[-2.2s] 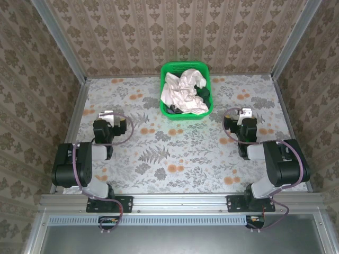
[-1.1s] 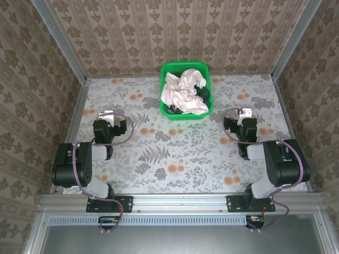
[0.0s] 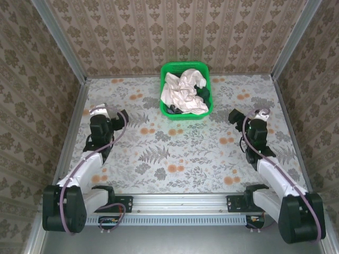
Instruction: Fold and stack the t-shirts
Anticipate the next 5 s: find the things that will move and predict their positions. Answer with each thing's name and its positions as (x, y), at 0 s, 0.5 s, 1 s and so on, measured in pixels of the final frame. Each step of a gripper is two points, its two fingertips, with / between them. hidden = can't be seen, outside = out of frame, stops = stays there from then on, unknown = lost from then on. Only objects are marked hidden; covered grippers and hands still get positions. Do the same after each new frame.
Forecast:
white printed t-shirt: (184, 92) (184, 92) (184, 92) (184, 92) (184, 92) (214, 114) (249, 144) (238, 143) (225, 138) (225, 142) (225, 142)
green plastic basket: (186, 91) (186, 91) (186, 91) (186, 91) (186, 91) (186, 91) (185, 91) (152, 93) (123, 95) (119, 95) (118, 94)
dark green t-shirt: (188, 93) (188, 93) (188, 93) (188, 93) (188, 93) (188, 93) (186, 93) (154, 95) (125, 97) (122, 97) (121, 96)
robot's left gripper: (104, 117)/(122, 111) (148, 95)/(165, 95) (179, 93)/(189, 95) (169, 88)/(187, 91) (139, 97)/(155, 94) (141, 104)/(155, 100) (160, 106)/(167, 104) (132, 108)/(134, 108) (95, 117)/(109, 111) (141, 89)/(151, 86) (147, 99)/(151, 98)
robot's right gripper: (235, 110)/(250, 119) (218, 110)/(228, 115) (215, 110)/(227, 115) (194, 102)/(208, 104) (184, 98)/(184, 98) (242, 58)/(243, 58) (260, 67)/(261, 67) (238, 75)/(239, 75) (220, 88)/(220, 88) (212, 125)/(218, 126) (209, 125)/(215, 126)

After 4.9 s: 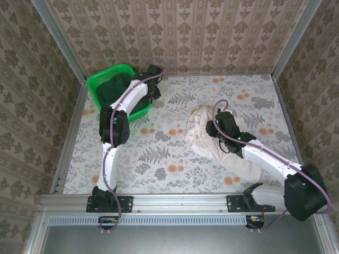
white printed t-shirt: (225, 142) (225, 142) (225, 142) (225, 142) (225, 142) (225, 142) (222, 139) (218, 138) (218, 138) (218, 138) (213, 136)
green plastic basket: (119, 95) (111, 91) (96, 90) (92, 89) stops
dark green t-shirt: (121, 97) (113, 93) (98, 92) (93, 92) stops
robot's left gripper: (146, 99)/(153, 98) (133, 106)/(136, 106) (116, 106)/(119, 106) (108, 105)/(112, 106) (105, 92)/(123, 98) (130, 98)/(152, 104) (115, 116)/(135, 112) (160, 131)/(173, 128) (182, 146)/(191, 145) (186, 145)/(192, 145) (190, 141)/(190, 141)
robot's right gripper: (209, 124)/(215, 125) (211, 126)/(215, 127) (214, 128)/(218, 129) (214, 127)/(218, 128) (215, 126)/(218, 127) (213, 114)/(213, 115) (169, 74)/(178, 75) (211, 99)/(223, 102) (224, 143)/(232, 148) (215, 141)/(220, 146) (219, 140)/(219, 140)

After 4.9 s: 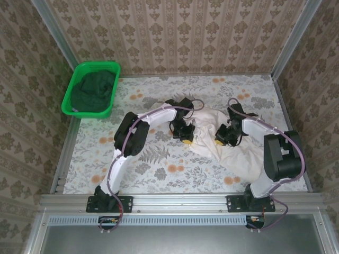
white printed t-shirt: (218, 138) (193, 130) (176, 121) (179, 119) (189, 128) (189, 129) (190, 129) (190, 129) (190, 129) (190, 129) (190, 126)
robot's left gripper: (190, 143)/(190, 143) (170, 115)/(170, 115) (134, 97)/(134, 97) (123, 93)/(126, 93) (137, 123)/(150, 120) (154, 133)/(164, 132) (155, 132)/(164, 130) (152, 131)/(161, 130) (149, 129)/(159, 126) (155, 129)/(160, 127) (157, 117)/(157, 117)
robot's right gripper: (217, 142)/(217, 142) (227, 126)/(227, 126) (236, 94)/(237, 94) (244, 84)/(245, 85) (243, 114)/(244, 114) (243, 115)/(244, 116) (246, 114)/(247, 115) (247, 114)/(247, 115) (247, 114)/(248, 115) (247, 115)/(248, 115) (250, 111)/(250, 111)

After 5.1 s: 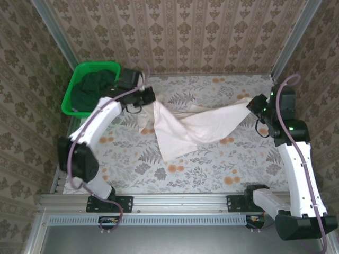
white printed t-shirt: (190, 125) (193, 99) (188, 112) (180, 135) (177, 144) (177, 144) (177, 144) (177, 144) (177, 144) (177, 144) (177, 141)
robot's left gripper: (154, 99)/(154, 99) (112, 51)/(112, 51) (111, 49)/(111, 49) (131, 102)/(145, 95) (130, 135)/(141, 131) (137, 141)/(144, 137) (137, 146)/(144, 143) (140, 146)/(143, 144) (140, 145)/(142, 143) (141, 140)/(141, 140) (147, 116)/(147, 116)
robot's right gripper: (254, 101)/(255, 102) (301, 56)/(302, 56) (287, 50)/(288, 51) (235, 91)/(249, 96) (230, 124)/(237, 128) (225, 137)/(229, 139) (225, 139)/(229, 141) (227, 139)/(230, 141) (227, 140)/(230, 142) (228, 140)/(230, 141) (232, 141)/(233, 142)

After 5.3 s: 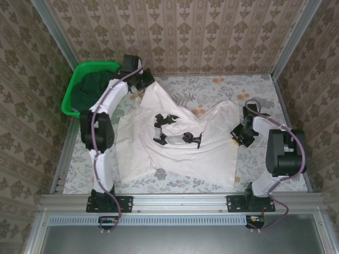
white printed t-shirt: (177, 139) (178, 136) (179, 134) (179, 133) (179, 132) (184, 127) stops
robot's left gripper: (153, 81)/(153, 81) (146, 71)/(156, 61) (140, 100)/(147, 95) (139, 120)/(146, 117) (138, 124)/(145, 119) (144, 122)/(151, 115) (144, 109)/(157, 98) (133, 120)/(148, 113) (127, 162)/(138, 158) (134, 176)/(142, 174) (131, 181)/(142, 179)
robot's right gripper: (236, 142)/(236, 142) (241, 135)/(242, 137) (242, 114)/(243, 115) (237, 110)/(238, 111) (246, 102)/(247, 103) (249, 91)/(250, 92) (256, 86)/(264, 94) (272, 81)/(284, 92) (245, 151)/(254, 160) (245, 164)/(249, 170) (247, 160)/(250, 166)

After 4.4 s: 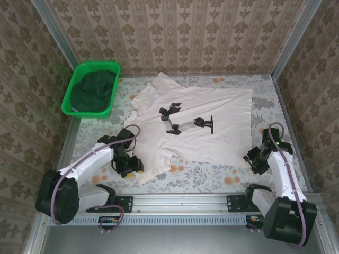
white printed t-shirt: (185, 126) (185, 126) (185, 126) (185, 126) (185, 126) (186, 127) (187, 128) (188, 129) (188, 129) (190, 121) (191, 115)
robot's left gripper: (133, 175)/(141, 172) (132, 179)/(143, 177) (132, 183)/(142, 181) (136, 184)/(142, 182) (138, 183)/(138, 183) (139, 181)/(139, 181) (140, 180)/(140, 180) (140, 181)/(140, 181) (141, 185)/(141, 185) (147, 141)/(147, 141) (149, 98)/(149, 98)
robot's right gripper: (246, 161)/(250, 168) (247, 160)/(250, 167) (248, 162)/(249, 166) (248, 163)/(249, 166) (247, 161)/(250, 169) (247, 163)/(251, 171) (246, 168)/(249, 175) (247, 174)/(248, 174) (248, 172)/(249, 172) (254, 148)/(254, 149) (253, 129)/(254, 129)

